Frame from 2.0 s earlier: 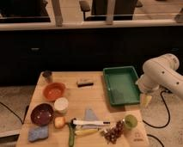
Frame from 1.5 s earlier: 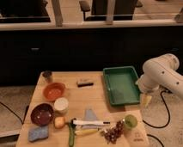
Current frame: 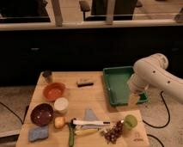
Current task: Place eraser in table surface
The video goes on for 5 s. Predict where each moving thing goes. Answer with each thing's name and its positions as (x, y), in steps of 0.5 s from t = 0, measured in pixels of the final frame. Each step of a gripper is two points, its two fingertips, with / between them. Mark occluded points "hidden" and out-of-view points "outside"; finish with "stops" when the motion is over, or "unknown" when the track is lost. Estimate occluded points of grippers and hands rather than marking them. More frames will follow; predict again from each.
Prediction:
robot's right gripper: (128, 106)/(126, 86) (121, 106)/(122, 86) (114, 105)/(117, 85) (111, 103)/(115, 84) (108, 102)/(114, 84) (106, 100)/(113, 83) (105, 98)/(112, 82) (103, 96)/(112, 80) (102, 94)/(111, 79) (101, 93)/(110, 78) (100, 91)/(109, 77)

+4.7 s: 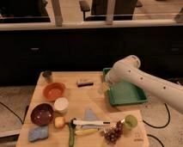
robot's right gripper: (100, 92)/(109, 77) (99, 91)/(108, 77) (98, 90)/(107, 76) (97, 89)/(106, 76) (96, 88)/(105, 75) (95, 88)/(105, 75) (94, 87)/(104, 75) (93, 86)/(103, 74) (93, 85)/(103, 74) stops

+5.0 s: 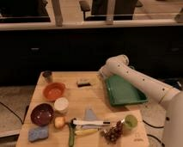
robot's right gripper: (92, 84)/(102, 74) (91, 84)/(102, 74) (90, 84)/(102, 75) (90, 83)/(101, 75) (90, 83)/(101, 75) (89, 83)/(101, 75) (89, 83)/(101, 76) (89, 83)/(101, 76) (89, 82)/(101, 76) (88, 83)/(99, 75) (87, 83)/(95, 73)

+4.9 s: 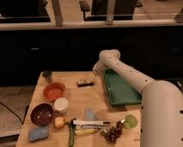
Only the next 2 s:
robot's right gripper: (87, 83)/(96, 73) (88, 85)/(93, 73) (88, 88)/(91, 74) (87, 90)/(89, 76) (87, 92)/(87, 78)

